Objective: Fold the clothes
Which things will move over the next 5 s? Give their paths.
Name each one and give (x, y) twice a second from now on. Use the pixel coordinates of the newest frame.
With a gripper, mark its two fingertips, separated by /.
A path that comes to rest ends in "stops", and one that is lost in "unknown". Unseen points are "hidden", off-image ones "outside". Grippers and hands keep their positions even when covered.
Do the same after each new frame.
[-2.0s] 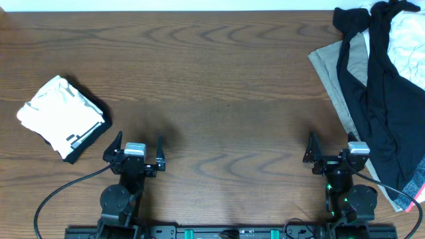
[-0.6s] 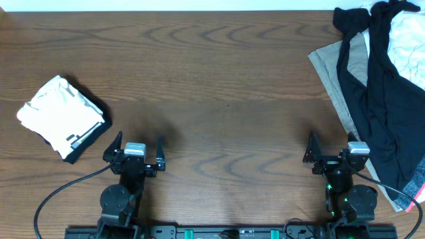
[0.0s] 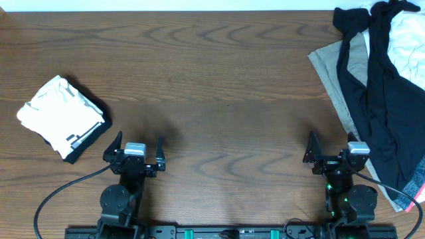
black leggings with red-edged waistband: (387, 104) (387, 104) (387, 104) (387, 104) (387, 104) (387, 104) (387, 104) (387, 104) (383, 100) (373, 90) (363, 80)
robot's left gripper: (123, 133)/(159, 137) (123, 133)/(159, 137) (124, 135)/(159, 137) (121, 136)/(157, 137) (131, 135)/(165, 136) (133, 137)/(167, 138) (133, 140)/(167, 141) stops
robot's right gripper: (312, 132)/(347, 133) (312, 132)/(347, 133) (310, 132)/(345, 131) (324, 132)/(362, 138) (333, 119)/(366, 126) (355, 140)/(380, 151) (372, 146)/(393, 158) (363, 151)/(385, 162) (366, 155)/(379, 161) (375, 157)/(375, 157) (360, 112)/(360, 112)

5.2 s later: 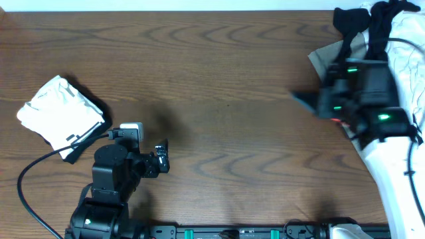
black leggings with red-edged waistband: (359, 76) (330, 87) (307, 95) (307, 95) (307, 95) (305, 95) (302, 95) (236, 88) (230, 88) stops
robot's left gripper: (133, 141)/(167, 141) (133, 140)/(167, 140) (161, 132)/(189, 130) (211, 152)/(236, 146) (231, 154)/(244, 151) (239, 153)/(240, 153) (201, 136)/(202, 135) (122, 108)/(141, 90) (167, 157)/(190, 142) (179, 161)/(202, 144) (192, 150)/(195, 147)
robot's right gripper: (315, 96)/(315, 96) (267, 92)/(281, 89) (330, 100)/(350, 103) (339, 106)/(362, 111) (339, 107)/(361, 112) (339, 110)/(361, 114) stops

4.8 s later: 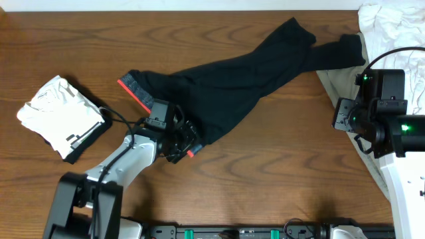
black leggings with red-edged waistband: (230, 88) (230, 90) (210, 104) (198, 111) (193, 114) stops
robot's left gripper: (188, 151)/(202, 138) (192, 155)/(193, 154) (149, 164)/(149, 163) (131, 180)/(132, 179) (131, 176)/(131, 176) (130, 174)/(131, 173) (130, 174)/(131, 173) (128, 175)/(128, 175) (119, 178)/(119, 177) stops
robot's right gripper: (338, 110)/(359, 115) (337, 110)/(359, 115) (338, 110)/(362, 115) (335, 115)/(350, 119) (327, 74)/(342, 79) (316, 71)/(329, 75) (317, 77)/(317, 77) (353, 95)/(355, 96) (349, 90)/(357, 93) (321, 81)/(330, 85) (318, 84)/(318, 84)

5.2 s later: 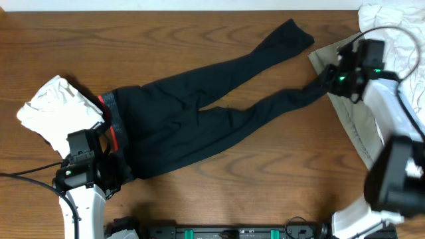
black leggings with red-edged waistband: (193, 118) (198, 121) (198, 121) (198, 121) (198, 121) (199, 120) (205, 116) (206, 120) (207, 124) stops
robot's left gripper: (119, 177)/(119, 176) (118, 176)/(119, 175) (118, 176)/(119, 175) (118, 176)/(119, 175) (118, 176)/(119, 175) (118, 176)/(119, 176) (119, 176)/(119, 176) (119, 176)/(120, 176) (119, 177)/(120, 176) (119, 177)/(119, 176) (108, 184)/(119, 171)
robot's right gripper: (319, 80)/(319, 80) (376, 119)/(381, 121) (363, 123)/(372, 128) (345, 137)/(354, 143) (339, 148)/(347, 154) (342, 145)/(342, 145) (375, 96)/(375, 96) (389, 117)/(389, 117) (388, 116)/(398, 120) (370, 113)/(378, 117) (358, 115)/(366, 119)

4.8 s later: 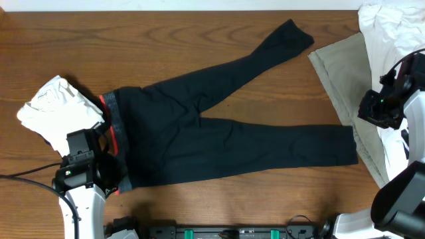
khaki-grey garment: (362, 106) (362, 106) (362, 106) (365, 107) (368, 108) (381, 114) (395, 121) stops
crumpled white garment: (400, 86) (400, 86) (400, 86) (400, 86) (400, 86) (406, 85) (412, 83) stops
robot's left gripper: (108, 183)/(117, 172) (108, 180)/(120, 166) (117, 155)/(130, 144) (120, 158)/(137, 143) (120, 158)/(137, 143) (120, 158)/(138, 143) (119, 158)/(139, 143) (118, 156)/(138, 140) stops
robot's right gripper: (360, 115)/(367, 119) (357, 113)/(364, 117) (349, 96)/(349, 96) (321, 79)/(321, 79) (341, 80)/(341, 80) (401, 106)/(402, 107) (380, 91)/(384, 94) (323, 52)/(340, 54) (304, 52)/(325, 54) (292, 41)/(311, 44) (304, 51)/(304, 51)

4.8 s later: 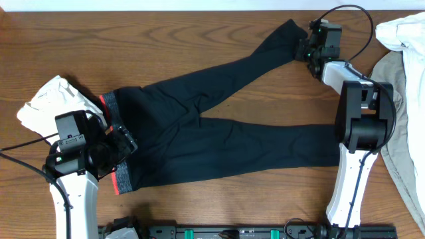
black leggings with red-edged waistband: (206, 126) (221, 125) (242, 123) (242, 123) (242, 123) (240, 120) (237, 118) (235, 117) stops
robot's left gripper: (118, 154)/(137, 138) (117, 153)/(137, 138) (123, 131)/(142, 120) (141, 102)/(155, 96) (162, 100)/(171, 98) (168, 86)/(177, 84) (162, 86)/(172, 84) (149, 89)/(164, 83) (130, 126)/(159, 113) (129, 171)/(154, 151) (137, 166)/(151, 147)
robot's right gripper: (300, 46)/(300, 46) (338, 62)/(338, 62) (359, 74)/(367, 78) (369, 70)/(379, 74) (329, 102)/(335, 103) (262, 127)/(268, 125) (243, 141)/(249, 138) (257, 139)/(264, 137) (287, 133)/(295, 134) (309, 133)/(317, 135) (309, 133)/(317, 135)

